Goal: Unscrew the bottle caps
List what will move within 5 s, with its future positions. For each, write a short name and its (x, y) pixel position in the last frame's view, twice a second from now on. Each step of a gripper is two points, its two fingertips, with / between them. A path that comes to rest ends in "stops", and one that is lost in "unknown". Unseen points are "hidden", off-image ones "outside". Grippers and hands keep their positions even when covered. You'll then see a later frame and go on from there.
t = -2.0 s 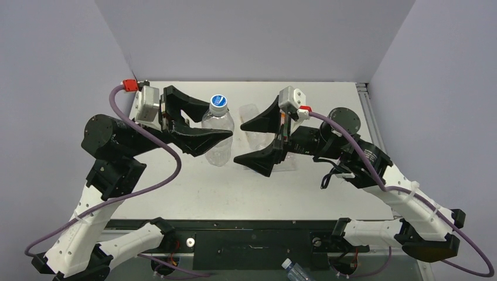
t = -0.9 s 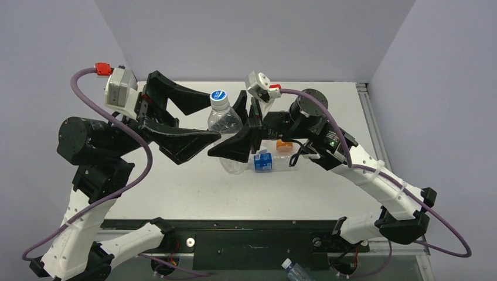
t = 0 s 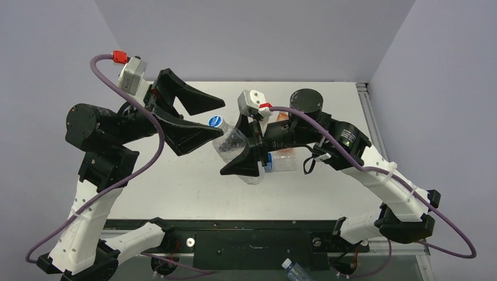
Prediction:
clear plastic bottle with blue-topped cap: (237, 151) (233, 150) (230, 153) (228, 156) (223, 157) (222, 157) (221, 156) (222, 155) (231, 152) (233, 142) (233, 136)
left gripper: (225, 103)/(224, 132) (225, 109)/(224, 124) (225, 113)/(224, 127) (226, 118)/(224, 132) (226, 119)/(224, 134) (226, 119)/(224, 133) (226, 118)/(224, 132) (226, 117)/(224, 130) (231, 114)/(228, 127) (227, 101)/(227, 115) (219, 91)/(223, 101)
right gripper: (230, 140)/(220, 172) (226, 138)/(215, 171) (222, 132)/(214, 166) (217, 126)/(215, 160) (214, 124)/(213, 156) (214, 124)/(214, 157) (214, 125)/(214, 159) (213, 126)/(205, 156) (219, 124)/(211, 152) (219, 116)/(210, 141) (218, 107)/(205, 127)

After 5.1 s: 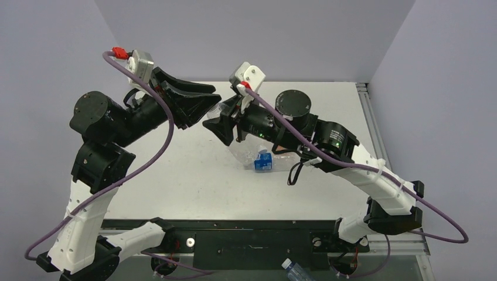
clear plastic bottle with blue-topped cap: (233, 134) (226, 132) (230, 146) (226, 146) (223, 141) (224, 140) (225, 138) (226, 130) (222, 125) (228, 127) (248, 132)
left gripper: (216, 88)/(221, 97) (194, 74)/(213, 88) (209, 86)/(215, 108) (218, 97)/(214, 126) (221, 101)/(217, 122) (223, 100)/(220, 114) (222, 98)/(220, 110) (216, 90)/(219, 100) (206, 84)/(212, 92) (200, 89)/(207, 107) (201, 102)/(208, 138)
right gripper: (218, 105)/(203, 123) (214, 109)/(195, 128) (220, 118)/(207, 146) (215, 116)/(206, 146) (211, 112)/(202, 139) (212, 111)/(204, 139) (213, 109)/(204, 136) (215, 102)/(201, 124) (213, 98)/(192, 114) (225, 100)/(201, 116) (251, 103)/(227, 125)

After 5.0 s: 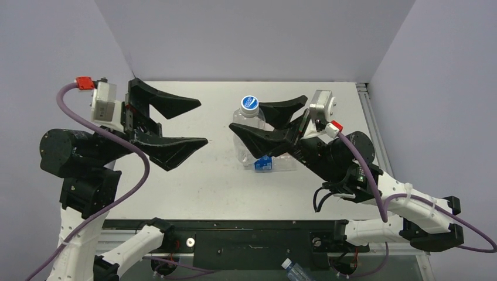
clear plastic bottle with blue-topped cap: (249, 132) (231, 143) (207, 150) (211, 158) (216, 144) (217, 140) (223, 139) (224, 132) (220, 129) (224, 128) (223, 149)
left gripper: (201, 102)/(208, 140) (215, 114)/(215, 153) (195, 103)/(191, 154) (207, 95)/(204, 129) (212, 98)/(209, 120) (216, 94)/(214, 105) (220, 93)/(219, 104) (216, 87)/(218, 96) (209, 83)/(212, 93) (204, 75)/(211, 98) (204, 82)/(205, 115)
right gripper: (253, 103)/(229, 126) (232, 116)/(212, 146) (198, 118)/(189, 153) (195, 127)/(189, 161) (201, 113)/(194, 143) (203, 111)/(194, 137) (209, 109)/(199, 134) (210, 103)/(196, 125) (208, 101)/(188, 119) (211, 100)/(195, 119) (206, 120)/(198, 150)

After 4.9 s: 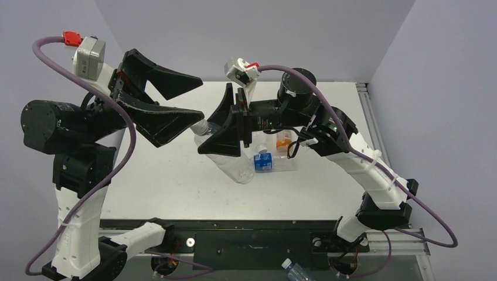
clear plastic bottle with blue-topped cap: (223, 151) (223, 140) (222, 133) (220, 131) (220, 126) (217, 121) (209, 118) (204, 121) (224, 128) (238, 134) (230, 139)
left gripper: (203, 82)/(204, 115) (207, 87)/(208, 112) (211, 90)/(210, 107) (213, 87)/(213, 99) (212, 81)/(213, 91) (204, 75)/(209, 85) (195, 70)/(202, 79) (188, 75)/(197, 83) (187, 77)/(201, 96) (197, 90)/(209, 118) (219, 116)/(222, 153)
right gripper: (206, 122)/(197, 151) (209, 108)/(200, 138) (209, 100)/(200, 130) (208, 99)/(198, 126) (209, 95)/(196, 118) (206, 90)/(189, 111) (200, 87)/(179, 104) (199, 91)/(177, 107) (220, 100)/(199, 117) (237, 107)/(217, 129) (232, 111)/(212, 141)

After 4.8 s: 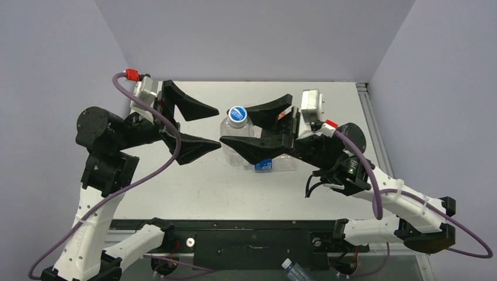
clear plastic bottle with blue-topped cap: (238, 137) (215, 143) (213, 138) (215, 126) (215, 123) (215, 122) (217, 125) (222, 138) (219, 126) (218, 124) (217, 122)
left gripper: (219, 113)/(221, 144) (218, 124)/(224, 170) (214, 124)/(223, 150) (220, 114)/(232, 133) (219, 112)/(231, 128) (218, 111)/(232, 126) (220, 114)/(233, 130) (225, 126)/(237, 147) (222, 116)/(235, 134) (221, 113)/(234, 129) (219, 112)/(233, 125)
right gripper: (241, 109)/(220, 139) (214, 116)/(195, 145) (217, 103)/(197, 128) (236, 65)/(211, 83) (227, 73)/(205, 88) (220, 81)/(202, 93) (217, 85)/(204, 95) (214, 98)/(208, 112) (230, 72)/(206, 93) (225, 77)/(204, 91) (218, 83)/(203, 91)

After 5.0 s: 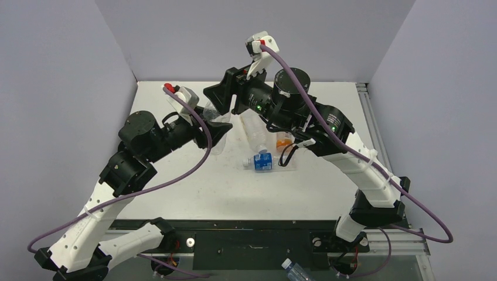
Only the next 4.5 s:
clear plastic bottle with blue-topped cap: (217, 122) (222, 132) (225, 138) (222, 131) (218, 124) (216, 119) (216, 122) (220, 138) (222, 143) (220, 136)
left gripper: (219, 112)/(233, 125) (224, 120)/(238, 138) (228, 125)/(241, 147) (225, 119)/(239, 140) (222, 113)/(236, 132) (220, 109)/(234, 123) (219, 111)/(233, 126) (223, 125)/(236, 148) (226, 131)/(237, 155) (224, 121)/(237, 141)
right gripper: (217, 84)/(203, 91) (216, 91)/(207, 101) (217, 95)/(212, 109) (230, 85)/(216, 108) (236, 80)/(216, 104) (227, 82)/(209, 95) (224, 85)/(209, 97) (219, 97)/(218, 117) (229, 96)/(223, 134) (223, 98)/(211, 122)

